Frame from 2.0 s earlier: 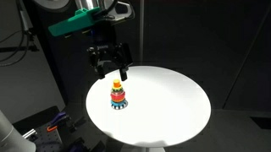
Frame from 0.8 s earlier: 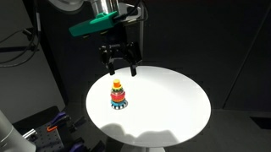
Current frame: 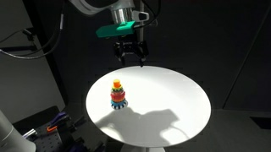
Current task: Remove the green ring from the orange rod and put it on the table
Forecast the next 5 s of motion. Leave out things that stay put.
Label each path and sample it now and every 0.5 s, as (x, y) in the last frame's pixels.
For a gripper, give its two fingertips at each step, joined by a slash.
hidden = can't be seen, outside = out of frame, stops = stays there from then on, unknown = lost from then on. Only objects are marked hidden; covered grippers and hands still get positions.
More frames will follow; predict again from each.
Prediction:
gripper: (141, 67)/(124, 66) (142, 68)/(126, 66) (140, 71)/(124, 69) (139, 71)/(124, 69) (136, 72)/(122, 69) (134, 71)/(120, 69) (130, 74)/(117, 72) (125, 78)/(113, 76) (122, 81)/(110, 79) (124, 83)/(111, 81) (126, 84)/(113, 82)

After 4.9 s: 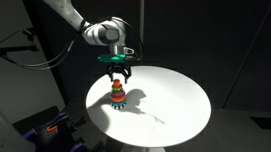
green ring: (117, 87) (117, 87) (117, 87) (117, 87) (117, 87) (117, 87) (117, 87) (118, 84) (119, 76) (124, 75) (133, 96)
gripper: (126, 84)/(113, 82) (127, 83)/(114, 82) (126, 84)/(114, 83) (125, 85)/(113, 83) (124, 86)/(112, 83) (123, 88)/(112, 85) (123, 88)/(113, 86) (123, 85)/(114, 83) (124, 79)/(114, 78) (130, 77)/(120, 76) (136, 80)/(123, 78)

